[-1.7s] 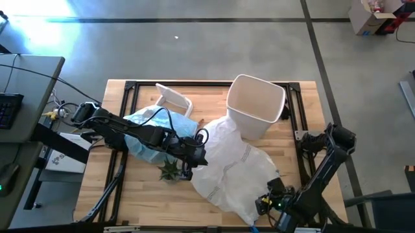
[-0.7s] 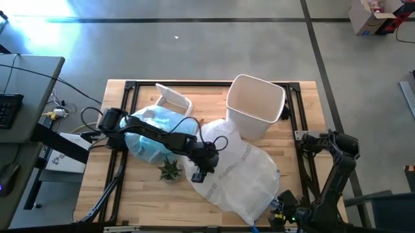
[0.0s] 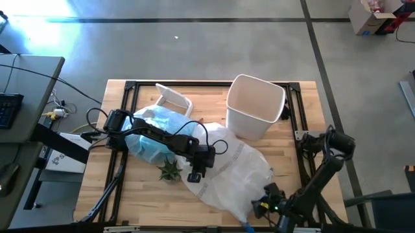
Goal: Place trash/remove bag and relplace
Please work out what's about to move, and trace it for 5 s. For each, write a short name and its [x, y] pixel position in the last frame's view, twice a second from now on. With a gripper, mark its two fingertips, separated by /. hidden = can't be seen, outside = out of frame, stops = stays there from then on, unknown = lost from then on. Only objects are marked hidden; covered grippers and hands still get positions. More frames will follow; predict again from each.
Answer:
white trash bag with blue drawstring: [226, 172] [222, 164] [222, 155] [223, 147] [234, 126] [247, 101] [259, 77] [273, 62] [274, 67] [271, 77] [270, 80]
robot's left gripper: [205, 171]/[205, 171] [203, 171]/[203, 171] [207, 167]/[207, 167] [206, 151]/[206, 152] [195, 155]/[195, 156] [194, 171]/[194, 172] [225, 111]/[225, 112] [257, 81]/[256, 82] [248, 95]/[248, 96] [236, 94]/[236, 95] [222, 102]/[222, 102]
robot's right gripper: [252, 203]/[259, 200] [246, 183]/[248, 182] [236, 170]/[236, 170] [236, 139]/[236, 139] [264, 61]/[264, 61] [300, 9]/[300, 9] [300, 7]/[300, 7] [299, 7]/[299, 7] [291, 17]/[291, 17] [279, 32]/[279, 32] [280, 31]/[280, 31]

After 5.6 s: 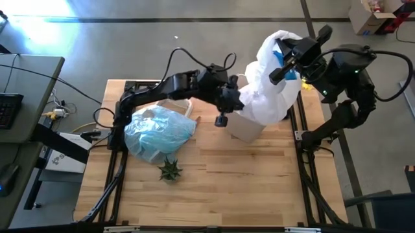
white trash bag with blue drawstring: [270, 81] [267, 81] [264, 82] [262, 83] [260, 84] [258, 85] [255, 86] [254, 86] [252, 86] [247, 86] [243, 85]
white trash bin: [253, 109] [251, 108] [250, 108] [250, 108] [248, 108] [243, 109] [237, 110] [235, 110] [232, 110] [228, 109] [224, 109]
robot's left gripper: [245, 107]/[245, 108] [235, 93]/[235, 94] [231, 97]/[231, 98] [241, 104]/[241, 105] [231, 98]/[231, 99] [222, 100]/[222, 101] [218, 101]/[218, 102] [214, 97]/[214, 98] [212, 97]/[212, 98] [208, 100]/[208, 100] [207, 101]/[207, 102]
robot's right gripper: [276, 37]/[276, 37] [268, 40]/[268, 40] [254, 47]/[254, 47] [253, 54]/[253, 54] [248, 66]/[248, 66] [256, 80]/[257, 79] [254, 93]/[264, 81] [259, 108]/[265, 99] [255, 138]/[258, 131] [266, 136]/[270, 132] [276, 105]/[281, 102]

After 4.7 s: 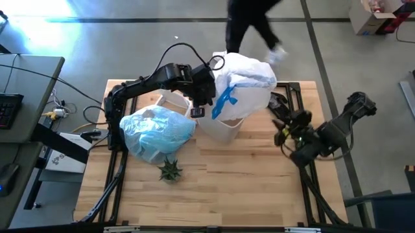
white trash bag with blue drawstring: [243, 85] [243, 85] [233, 85] [225, 85] [218, 87] [215, 91] [215, 93] stops
white trash bin: [224, 109] [224, 109] [224, 109] [223, 109] [221, 110] [217, 112] stops
robot's left gripper: [206, 101]/[206, 102] [208, 103]/[208, 104] [205, 102]/[205, 103] [201, 102]/[201, 103] [202, 104]/[202, 105] [200, 109]/[200, 110] [198, 110]/[198, 112] [198, 113]/[198, 114] [200, 110]/[200, 111] [202, 111]/[201, 112] [201, 114]/[201, 115]
robot's right gripper: [272, 121]/[276, 118] [271, 98]/[276, 96] [250, 90]/[254, 87] [230, 97]/[233, 94] [224, 100]/[227, 97] [220, 106]/[222, 103] [227, 110]/[231, 103] [235, 111]/[241, 101] [239, 127]/[244, 116] [230, 102]/[236, 92] [232, 87]/[235, 83]

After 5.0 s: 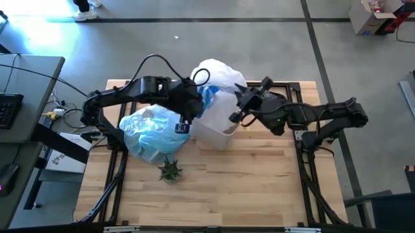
white trash bag with blue drawstring: [217, 93] [218, 93] [218, 93] [218, 93] [219, 95] [221, 95] [222, 95] stops
robot's left gripper: [200, 114]/[200, 115] [188, 104]/[188, 105] [207, 90]/[208, 92] [207, 70]/[209, 76] [208, 86]/[208, 87] [206, 109]/[206, 109] [201, 92]/[201, 92] [199, 92]/[199, 92] [198, 93]/[198, 93] stops
robot's right gripper: [232, 87]/[235, 84] [243, 88]/[243, 88] [240, 83]/[240, 83] [236, 87]/[236, 87] [244, 101]/[244, 101] [254, 102]/[254, 102] [257, 102]/[257, 102] [260, 100]/[261, 99] [265, 101]/[269, 96] [241, 110]/[243, 103] [235, 108]/[238, 102]

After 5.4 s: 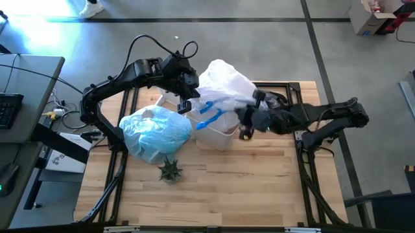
white trash bag with blue drawstring: [224, 95] [223, 107] [222, 108] [222, 108] [222, 108] [222, 108] [222, 108] [223, 108] [224, 108] [223, 108] [220, 107]
robot's left gripper: [198, 95]/[198, 95] [198, 94]/[198, 94] [195, 96]/[195, 96] [186, 85]/[186, 85] [176, 108]/[176, 108] [187, 109]/[189, 113] [194, 114]/[197, 121] [198, 110]/[202, 117] [202, 97]/[207, 104] [205, 95]/[207, 97] [192, 102]/[192, 102]
robot's right gripper: [234, 109]/[234, 108] [227, 148]/[227, 148] [230, 141]/[230, 141] stops

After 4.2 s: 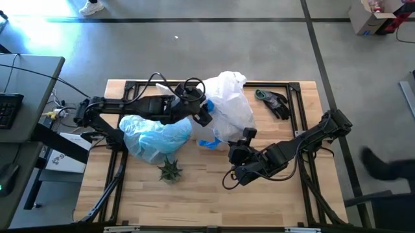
robot's left gripper: [203, 94]/[209, 100] [202, 99]/[203, 100] [187, 108]/[187, 108] [181, 117]/[181, 117] [185, 114]/[186, 114] [186, 115]/[189, 122] [186, 115]/[191, 124] [183, 105]/[184, 106] [175, 106]/[175, 106] [176, 110]/[176, 110] [176, 114]/[176, 114]
robot's right gripper: [229, 142]/[229, 142] [228, 142]/[228, 142] [229, 142]/[229, 142] [229, 142]/[229, 142] [228, 147]/[228, 147] [228, 148]/[228, 148] [226, 149]/[226, 149] [226, 151]/[226, 151] [236, 148]/[236, 148] [232, 160]/[235, 151] [236, 161]/[239, 151]

